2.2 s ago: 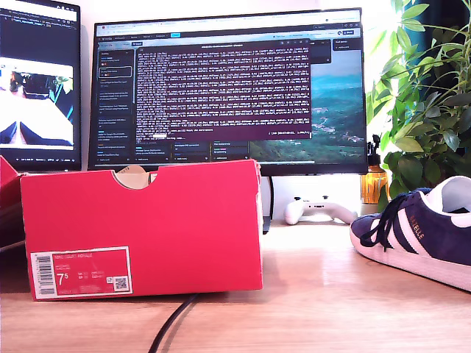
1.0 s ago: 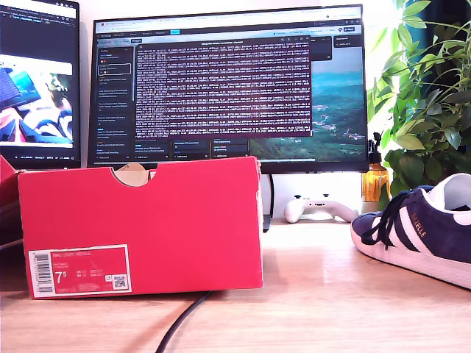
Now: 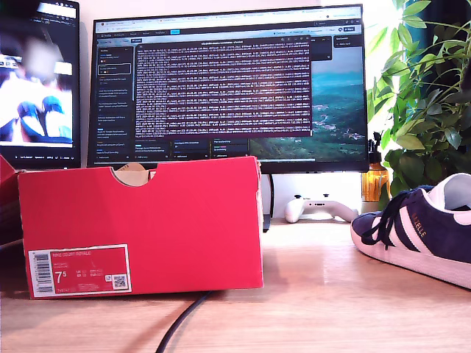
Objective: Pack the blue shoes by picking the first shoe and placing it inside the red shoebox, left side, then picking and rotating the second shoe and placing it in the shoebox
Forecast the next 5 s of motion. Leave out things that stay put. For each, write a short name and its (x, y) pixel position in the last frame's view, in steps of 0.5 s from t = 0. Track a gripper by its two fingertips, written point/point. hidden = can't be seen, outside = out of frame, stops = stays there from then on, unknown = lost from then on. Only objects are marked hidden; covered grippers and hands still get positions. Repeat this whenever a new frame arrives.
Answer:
blue sneaker with white stripes: (431, 235) (431, 235) (431, 235) (427, 232) (349, 152) (260, 108) (199, 124) (165, 154) (149, 178) (133, 205) (127, 219)
left gripper: outside (1, 241)/(15, 229) (10, 240)/(19, 234) stops
right gripper: outside (446, 171)/(470, 158) (453, 243)/(468, 219) (425, 239)/(435, 227) (321, 147)/(333, 147) (229, 93)/(242, 100) (174, 101)/(187, 109) (138, 133)/(151, 142) (125, 159)/(139, 167) (108, 175)/(125, 184) (97, 154)/(118, 171)

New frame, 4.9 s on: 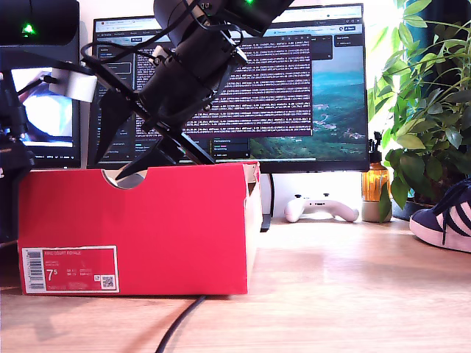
blue sneaker with white stripes: (456, 220) (456, 220) (456, 220) (456, 220) (456, 220) (456, 220) (456, 220) (457, 220) (450, 207) (409, 137) (345, 71)
right gripper: (95, 163)/(116, 179) (127, 124)/(148, 144) (247, 114)/(272, 128) (349, 142)/(379, 134) outside outside outside outside outside (443, 103)/(452, 96) outside

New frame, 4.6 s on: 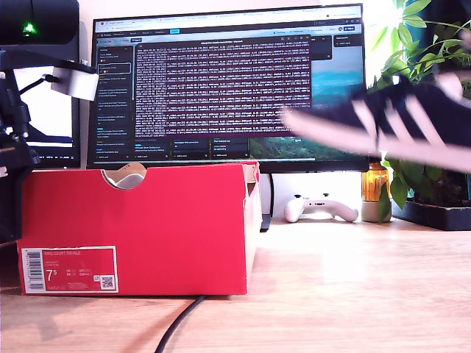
blue sneaker with white stripes: (401, 124) (330, 58) (252, 10) (209, 86) (205, 136) (207, 173) (209, 210) (210, 219) stops
right gripper: (443, 103)/(452, 96) outside outside (215, 99)/(227, 103) (216, 122)/(226, 124) (218, 152)/(226, 151) (219, 182)/(225, 178) (222, 172)/(233, 165) (226, 149)/(247, 146) (222, 137)/(247, 142) (216, 133)/(239, 142)

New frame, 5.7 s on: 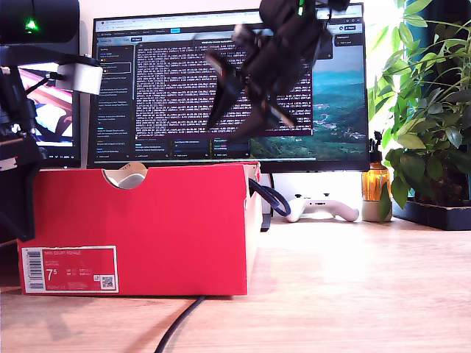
blue sneaker with white stripes: (210, 219) (210, 219) (210, 219) (210, 219) (212, 213) (215, 210) (219, 202) (221, 195) (222, 179) (217, 202) (215, 216)
right gripper: (207, 128)/(228, 143) (209, 171)/(230, 185) (213, 172)/(230, 185) (215, 176)/(220, 179) (217, 168)/(222, 170) (219, 168)/(224, 169) (216, 161)/(221, 162) (216, 155)/(221, 155) (210, 140)/(216, 140) (213, 138)/(226, 137) (217, 128)/(234, 133)

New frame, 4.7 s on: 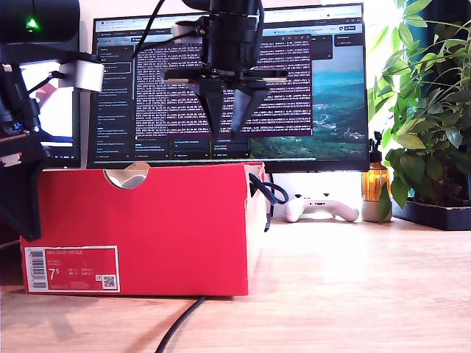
blue sneaker with white stripes: (215, 216) (215, 216) (215, 216) (215, 215) (215, 212) (220, 200) (219, 204) (216, 214) (215, 219) stops
left gripper: (33, 239)/(38, 235) (35, 239)/(40, 235) (36, 239)/(42, 235) (36, 239)/(41, 235) (35, 239)/(41, 235) (35, 239)/(40, 235) (39, 239)/(44, 234) (43, 238)/(48, 233) (43, 201)/(48, 197) (37, 111)/(42, 106) (27, 73)/(32, 69)
right gripper: (216, 138)/(233, 138) (219, 121)/(235, 130) (209, 152)/(226, 163) (207, 167)/(220, 177) (207, 168)/(213, 172) (210, 164)/(215, 165) (207, 146)/(214, 148) (202, 125)/(210, 127) (215, 97)/(223, 99) (256, 58)/(262, 59) (316, 37)/(322, 38)

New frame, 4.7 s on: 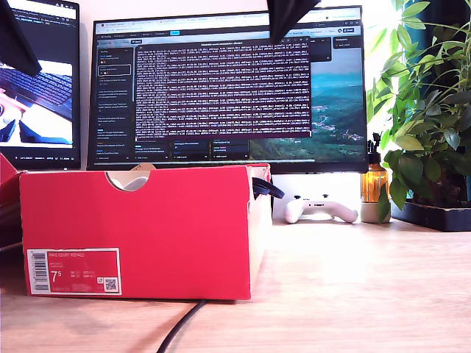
left gripper: (35, 74)/(40, 70) (21, 72)/(27, 68) (7, 86)/(13, 81) stops
right gripper: (272, 43)/(277, 43) (346, 34)/(352, 35) outside outside outside outside outside outside outside outside outside

